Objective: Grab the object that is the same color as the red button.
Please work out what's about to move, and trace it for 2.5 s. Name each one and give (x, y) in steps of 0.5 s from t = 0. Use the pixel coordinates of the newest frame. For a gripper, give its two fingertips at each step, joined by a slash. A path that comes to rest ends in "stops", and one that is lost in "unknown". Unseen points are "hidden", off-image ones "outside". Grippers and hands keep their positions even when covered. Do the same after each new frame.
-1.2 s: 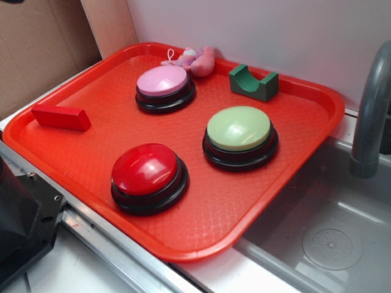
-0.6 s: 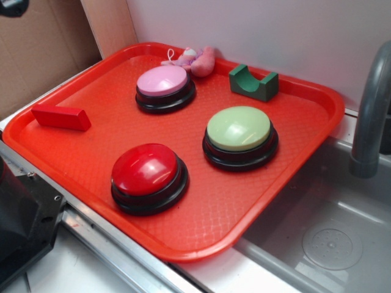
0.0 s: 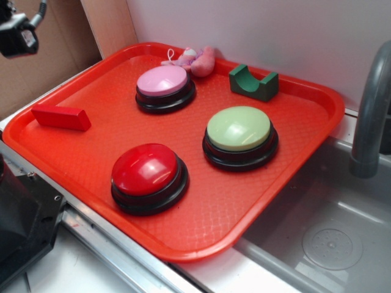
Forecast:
red rectangular block: (62, 117) (62, 117) (62, 117) (62, 117) (60, 115) (40, 91)
robot's right gripper: outside/(24, 54) outside/(35, 76) (19, 111)/(59, 90) (43, 123)/(79, 102) (53, 127)/(76, 112) (37, 98)/(59, 88)

